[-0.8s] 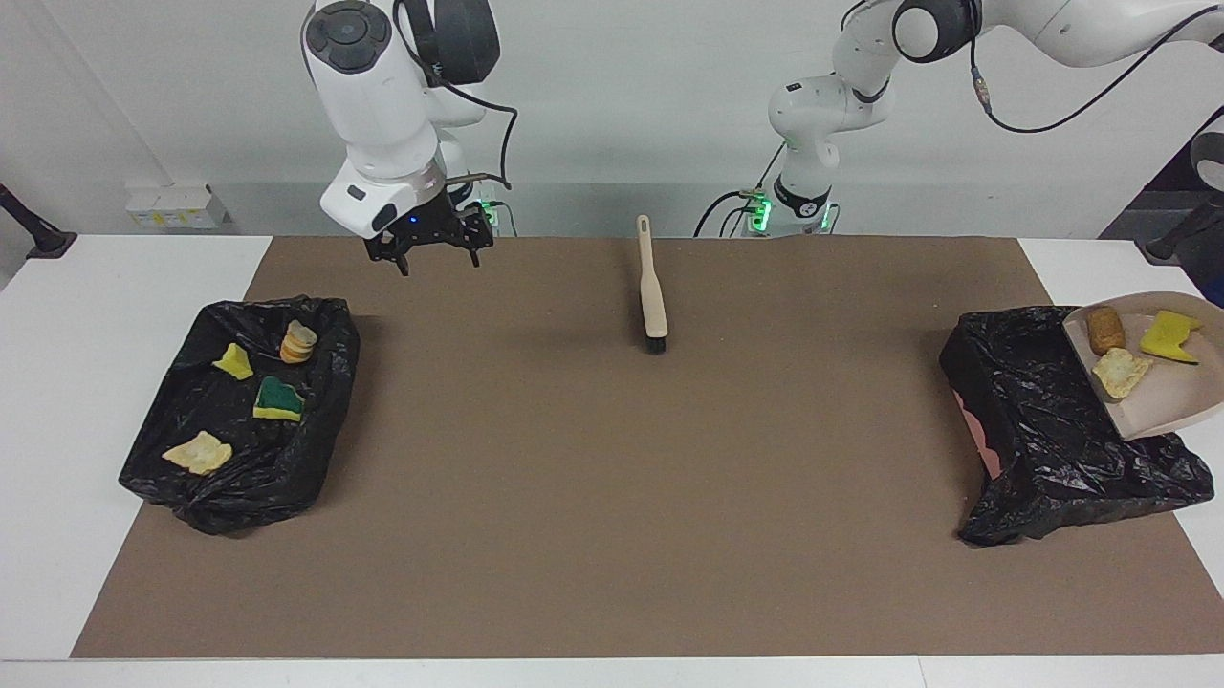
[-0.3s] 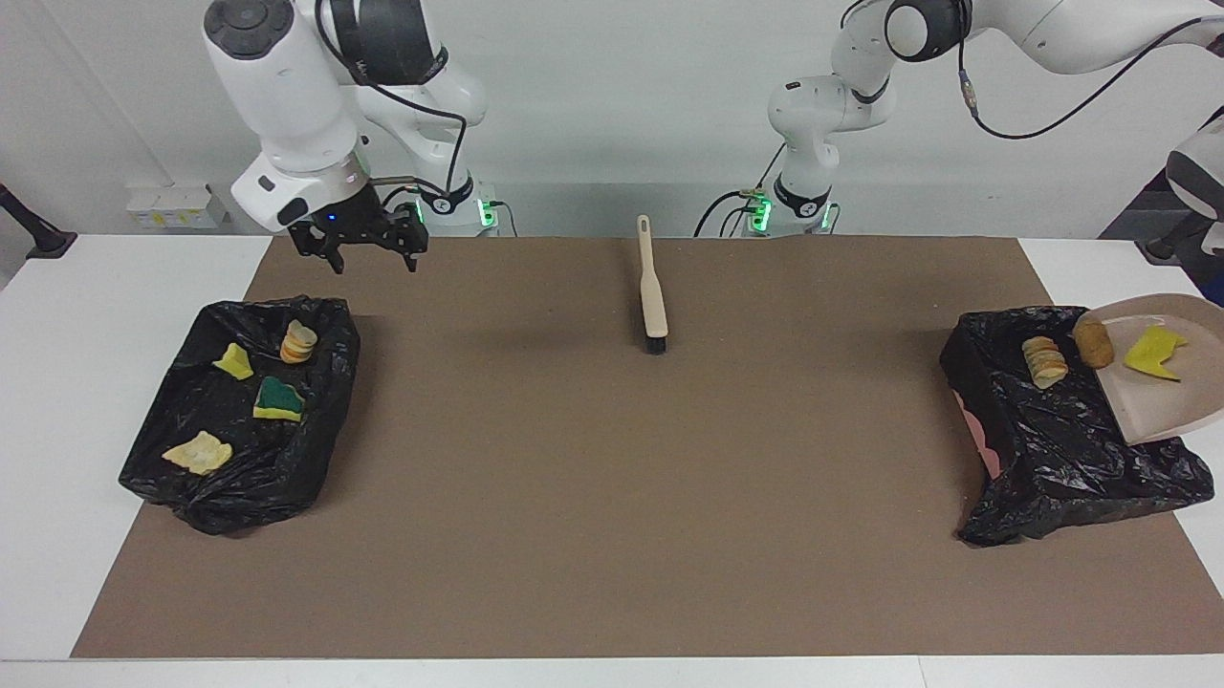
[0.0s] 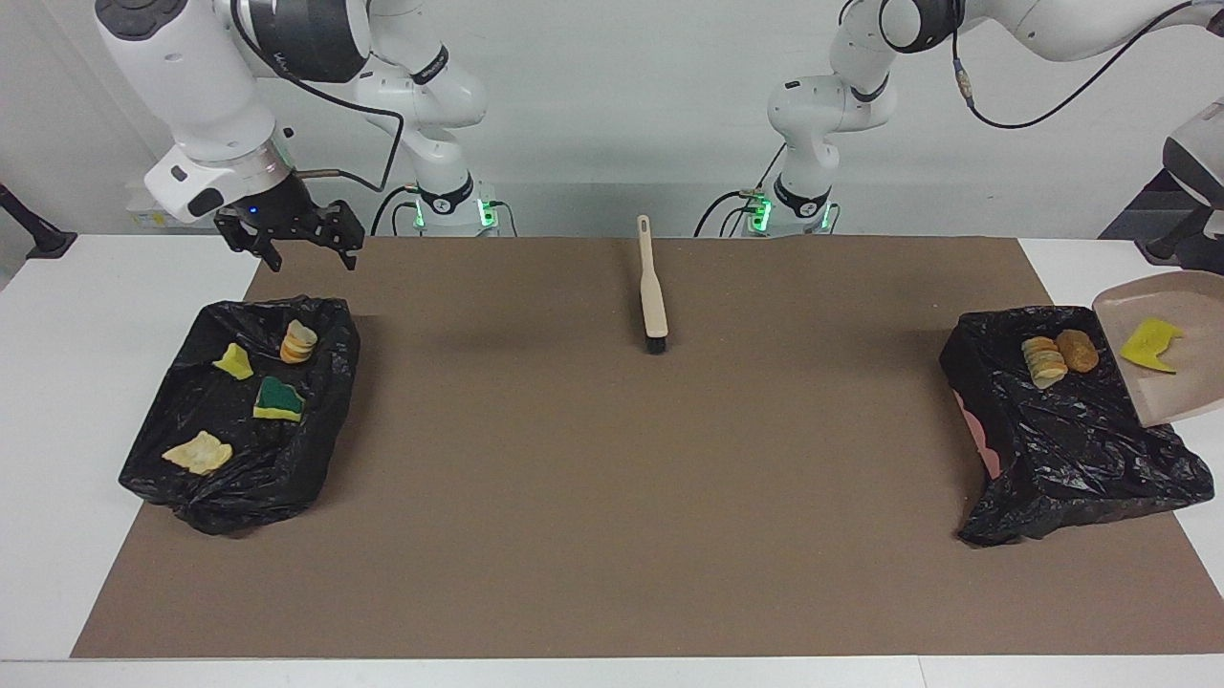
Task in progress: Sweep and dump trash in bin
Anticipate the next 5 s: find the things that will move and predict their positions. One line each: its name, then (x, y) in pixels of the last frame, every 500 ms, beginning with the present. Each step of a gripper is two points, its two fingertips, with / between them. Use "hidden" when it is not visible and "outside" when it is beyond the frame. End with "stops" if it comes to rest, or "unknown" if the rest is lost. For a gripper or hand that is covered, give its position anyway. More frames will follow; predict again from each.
beige dustpan: (1190, 342) (1187, 335) (1184, 329) (1174, 322) (1147, 320) (1025, 349) (896, 394) (807, 455) (728, 491) (701, 499) (688, 502)
yellow sponge piece: (1149, 346) (1136, 344) (1123, 342) (1098, 367) (1102, 379) stops
robot's left gripper: outside outside outside outside outside (1141, 261)/(1158, 276) (948, 300)/(968, 310) (830, 344)/(850, 349) (725, 396)/(744, 398) (693, 398)/(711, 399) (679, 403)/(697, 405)
robot's right gripper: (282, 266)/(351, 265) (267, 232)/(337, 235) stops

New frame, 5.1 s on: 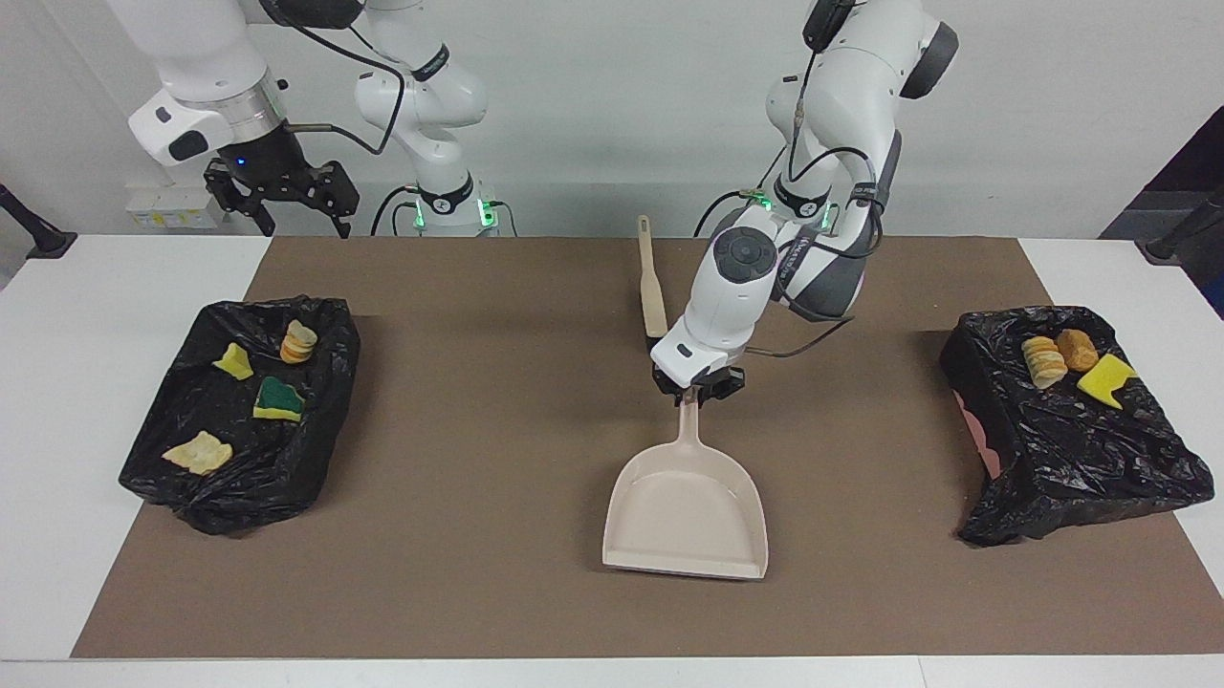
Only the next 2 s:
robot's left gripper: (679, 403)/(697, 404) (683, 390)/(737, 393) (810, 343)/(874, 347) (895, 288)/(961, 296) (948, 232)/(1017, 238)

